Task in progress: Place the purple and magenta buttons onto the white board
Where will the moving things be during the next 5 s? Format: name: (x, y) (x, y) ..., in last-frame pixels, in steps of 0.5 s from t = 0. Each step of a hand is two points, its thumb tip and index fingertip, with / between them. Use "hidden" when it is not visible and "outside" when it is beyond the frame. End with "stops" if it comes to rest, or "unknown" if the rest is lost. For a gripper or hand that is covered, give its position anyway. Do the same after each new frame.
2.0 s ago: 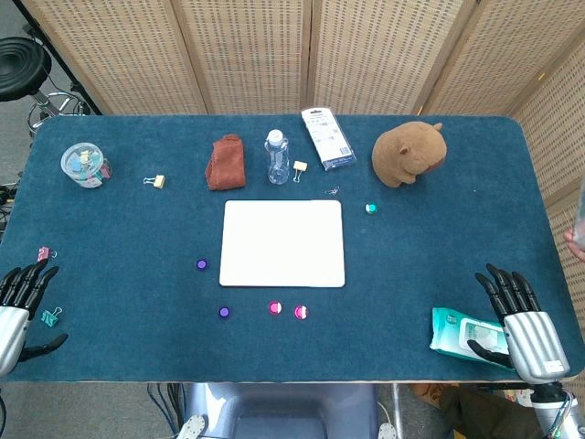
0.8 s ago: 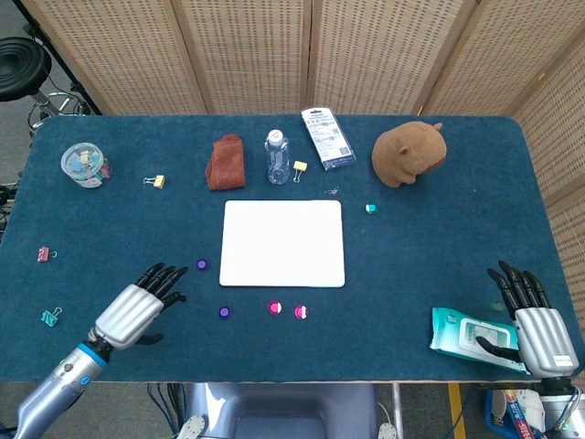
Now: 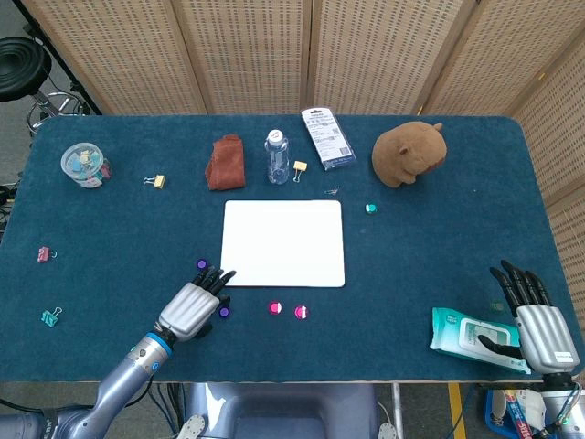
purple button: (224, 312) (224, 312) (223, 312) (221, 312) (225, 287) (238, 254) (244, 258) stops
left robot hand: (211, 326)/(229, 303) (214, 322)/(228, 302) (217, 320)/(230, 305) (217, 319)/(227, 306) (220, 294)/(229, 282) (235, 262)/(241, 249) (233, 263)/(246, 233) (203, 273)/(214, 248) (199, 273)/(207, 255) (197, 273)/(204, 260) (196, 270)/(203, 258)
right robot hand: (478, 336)/(491, 268) (480, 336)/(493, 268) (481, 336)/(494, 268) (483, 336)/(495, 267) stops

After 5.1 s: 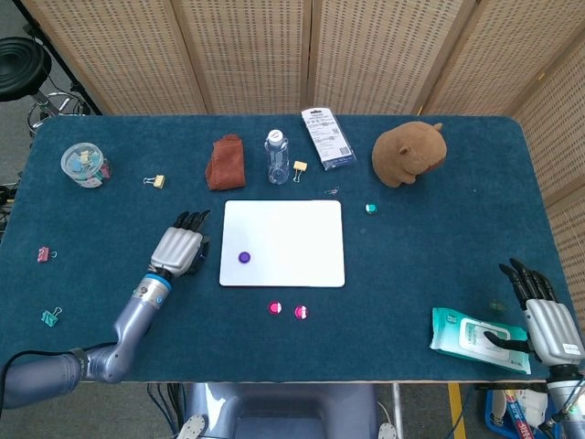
left robot hand: (196, 269)/(203, 257) (220, 249)/(227, 237) (236, 240)/(247, 219) (228, 245)/(242, 196) (162, 259)/(164, 197) (114, 273)/(107, 206) (89, 288)/(75, 219) stops
right robot hand: (484, 332)/(499, 265) (488, 329)/(505, 262) (490, 328)/(507, 262) (489, 329)/(505, 262) (450, 330)/(444, 272) (388, 331)/(372, 287) (318, 330)/(303, 303) (306, 325)/(291, 301) (304, 322)/(290, 300) (305, 320)/(296, 304) (306, 312)/(298, 298)

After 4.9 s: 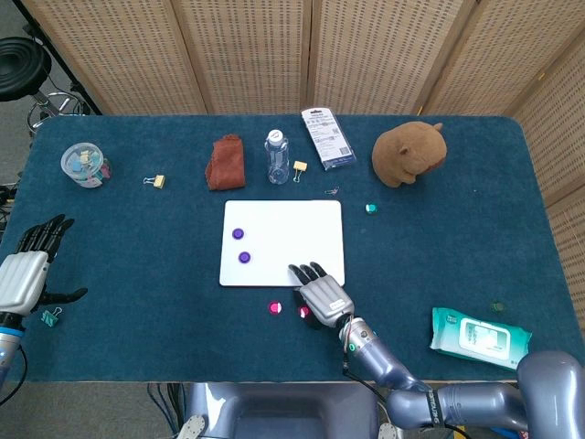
magenta button: (304, 312) (300, 278) (303, 255) (303, 255) hidden (303, 255) (303, 255) (303, 255) (303, 255) hidden (303, 255)
magenta button: (275, 307) (275, 307) (275, 307) (275, 307) (275, 307) (275, 307) (275, 307) (275, 307) (275, 305) (278, 282) (292, 234)
right robot hand: (307, 319)/(300, 305) (301, 285)/(295, 271) (303, 264)/(298, 248) (302, 276)/(293, 246) (292, 295)/(279, 265) (278, 316)/(264, 290) (276, 318)/(264, 295) (276, 316)/(268, 298) (275, 313)/(270, 298) (279, 290)/(272, 276) (290, 242)/(287, 229)

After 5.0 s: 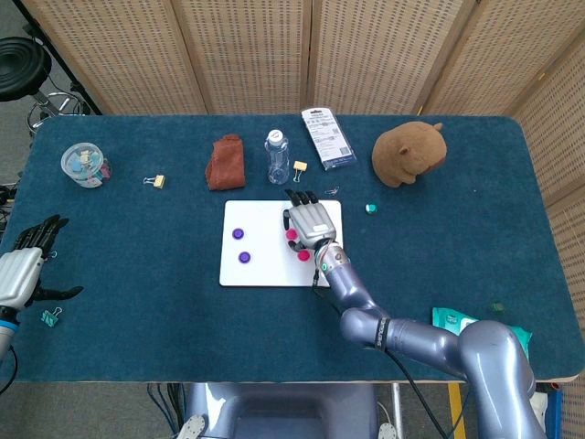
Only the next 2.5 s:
magenta button: (292, 234) (282, 223) (289, 228) stops
right robot hand: (290, 242)/(287, 229) (281, 231)/(278, 218) (286, 236)/(284, 222) (284, 235)/(280, 222) (290, 231)/(283, 219) (384, 260)/(368, 209)

